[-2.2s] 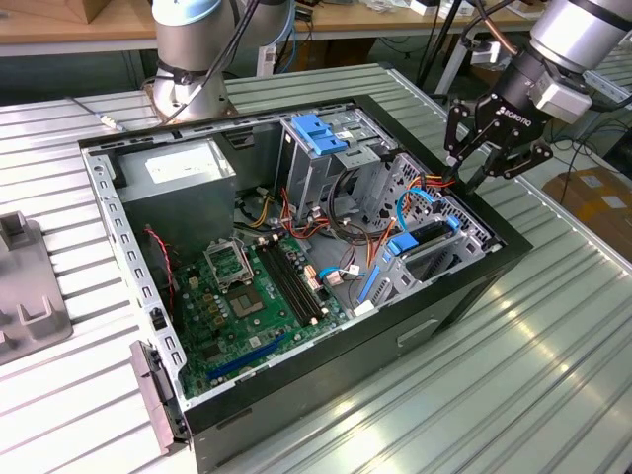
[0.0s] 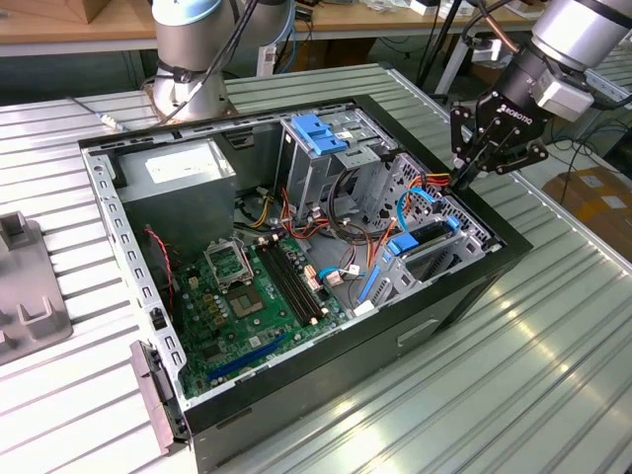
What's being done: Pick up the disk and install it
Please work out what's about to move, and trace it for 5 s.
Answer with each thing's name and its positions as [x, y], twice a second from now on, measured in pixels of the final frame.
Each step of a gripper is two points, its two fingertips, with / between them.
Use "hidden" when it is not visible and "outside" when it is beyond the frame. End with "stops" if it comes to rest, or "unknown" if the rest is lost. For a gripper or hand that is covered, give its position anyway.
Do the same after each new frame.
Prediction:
black power connector with coloured wires: [451, 181] [453, 177] [455, 172] [457, 168] [458, 165] [454, 168] [451, 171] [447, 174] [444, 177] [433, 181] [423, 184]
gripper: [454, 178]/[461, 182] [455, 176]/[462, 179] [458, 170]/[465, 173] [459, 167]/[466, 170] [461, 163]/[468, 167] [460, 165]/[467, 168] [458, 169]/[465, 172] [453, 173]/[460, 176] [447, 177]/[454, 180] [434, 182]/[442, 185] [423, 186]/[431, 189]

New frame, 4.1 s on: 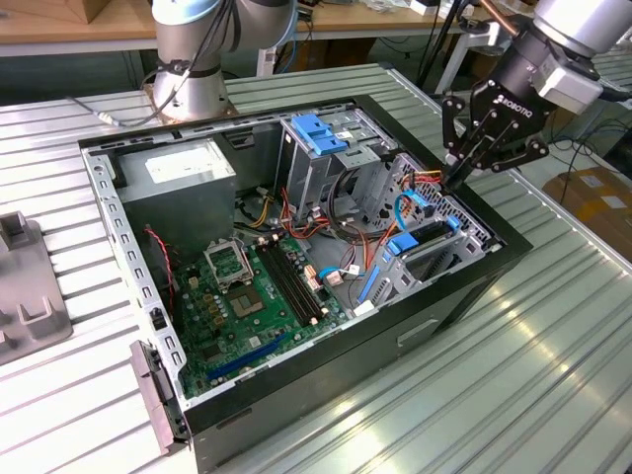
black power connector with coloured wires: [443, 178] [431, 182] [421, 185] [417, 186] [422, 187] stops
gripper: [445, 177]/[452, 181] [432, 182]/[439, 186] [421, 186]/[429, 190] [419, 187]/[426, 191] [413, 185]/[431, 193] [418, 183]/[436, 191] [426, 181]/[444, 189] [428, 180]/[446, 188] [422, 175]/[439, 183] stops

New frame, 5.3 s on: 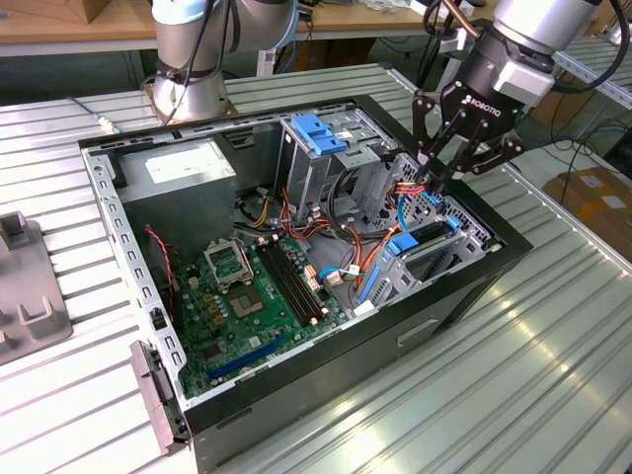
gripper: [420, 177]/[438, 185] [420, 179]/[437, 187] [419, 180]/[437, 188] [420, 180]/[436, 187] [425, 183]/[430, 185] [425, 183]/[430, 185] [425, 183]/[430, 186] [426, 180]/[431, 183] [431, 187]/[436, 189] stops

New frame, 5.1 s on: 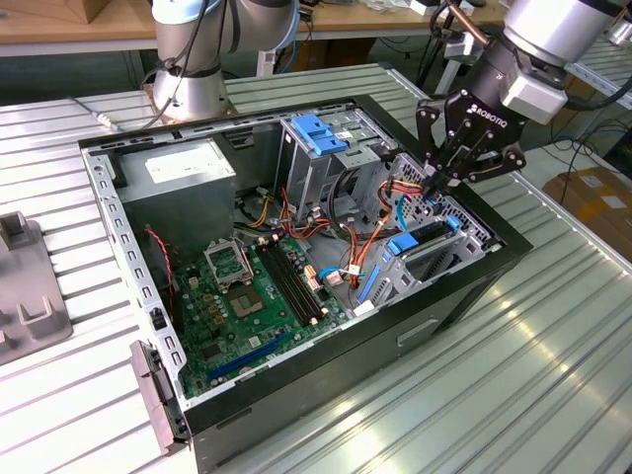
black power connector with coloured wires: [424, 190] [427, 196] [431, 202] [434, 208] [438, 215] [439, 218] [438, 220] [437, 222] [434, 221] [432, 219] [431, 217]
gripper: [428, 188]/[433, 191] [425, 192]/[430, 194] [432, 201]/[437, 203] [441, 211]/[446, 214] [445, 217]/[450, 219] [444, 216]/[449, 219] [443, 218]/[447, 221] [441, 222]/[446, 226] [440, 222]/[445, 225] [437, 218]/[441, 220] [435, 217]/[440, 220]

